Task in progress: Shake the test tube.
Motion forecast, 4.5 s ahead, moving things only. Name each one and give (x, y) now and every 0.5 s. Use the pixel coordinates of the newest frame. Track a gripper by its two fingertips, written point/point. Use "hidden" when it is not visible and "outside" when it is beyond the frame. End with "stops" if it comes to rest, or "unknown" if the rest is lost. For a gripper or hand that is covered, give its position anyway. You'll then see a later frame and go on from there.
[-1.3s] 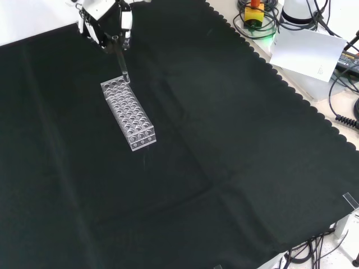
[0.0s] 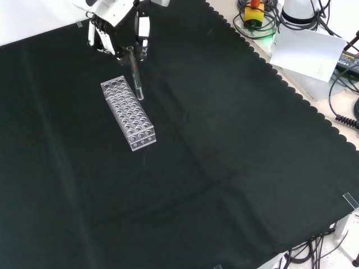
clear test tube: (135, 73) (131, 65) (120, 41) (113, 28) (114, 39) (119, 57) (118, 57) (116, 52) (110, 35) (112, 38)
robot gripper: (127, 64)/(139, 60) (122, 56)/(134, 52) (112, 32)/(124, 29) (105, 20)/(116, 17) (107, 31)/(118, 28) (111, 48)/(122, 44) (110, 48)/(121, 45) (108, 44)/(119, 41) (102, 27)/(113, 24) (104, 30)/(115, 27)

